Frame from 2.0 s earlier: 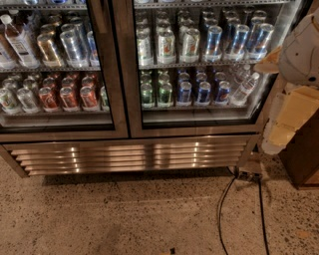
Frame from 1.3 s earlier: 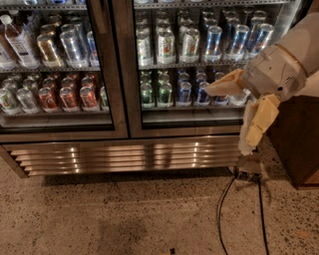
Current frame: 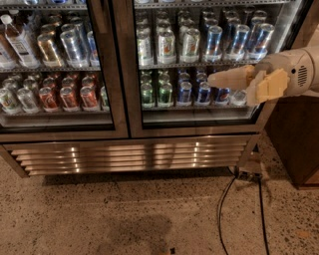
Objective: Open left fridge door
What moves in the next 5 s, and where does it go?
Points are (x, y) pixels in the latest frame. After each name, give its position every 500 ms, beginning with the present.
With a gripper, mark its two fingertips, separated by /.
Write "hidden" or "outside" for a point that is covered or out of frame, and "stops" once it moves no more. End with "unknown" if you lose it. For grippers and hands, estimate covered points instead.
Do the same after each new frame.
steel-framed glass fridge door: (59, 70) (59, 70) (59, 70) (59, 70) (59, 70) (59, 70) (59, 70) (59, 70) (59, 70) (63, 70) (66, 71)
robot gripper: (209, 80)/(251, 101) (206, 69)/(249, 110) (203, 58)/(248, 119) (201, 57)/(243, 115) (199, 52)/(230, 103) (198, 38)/(211, 84) (197, 34)/(207, 83) (193, 28)/(204, 86) (189, 21)/(201, 91) (189, 24)/(200, 91) (189, 27)/(199, 90)

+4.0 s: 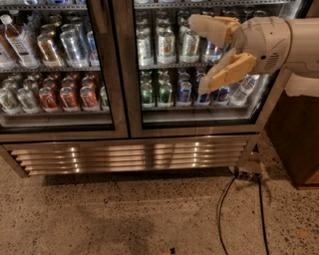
steel-framed glass fridge door: (59, 70) (63, 70) (66, 71) (79, 71) (89, 74) (85, 80) stops
robot gripper: (189, 21)/(201, 91) (189, 24)/(200, 91) (189, 27)/(199, 90) (189, 30)/(197, 89) (188, 30)/(196, 89) (187, 32)/(198, 89) (186, 32)/(198, 87) (182, 30)/(193, 81) (174, 25)/(181, 69) (177, 26)/(182, 69) (173, 22)/(173, 67)

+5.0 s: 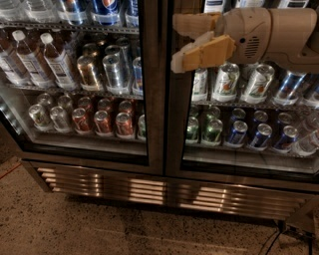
steel-framed glass fridge door: (83, 82) (83, 82) (83, 82) (87, 82) (98, 81) (98, 81) (98, 81) (97, 80) (96, 79) (94, 77) (85, 78)
robot gripper: (173, 22)/(173, 67) (172, 25)/(171, 69) (159, 23)/(153, 65) (150, 24)/(139, 63) (163, 32)/(146, 69) (163, 32)/(141, 61) (162, 33)/(137, 53) (157, 35)/(139, 49) (152, 37)/(141, 46) (145, 39)/(141, 43) (141, 39)/(139, 43)

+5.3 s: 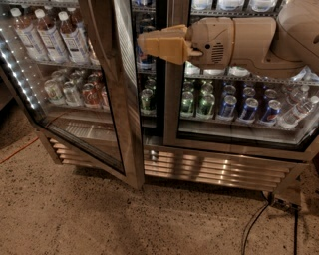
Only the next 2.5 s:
steel-framed glass fridge door: (78, 79) (82, 85) (102, 87) (91, 103) (32, 139) (28, 138)
robot gripper: (141, 39)/(139, 43) (141, 40)/(138, 44) (141, 45)/(138, 49) (141, 40)/(139, 45) stops

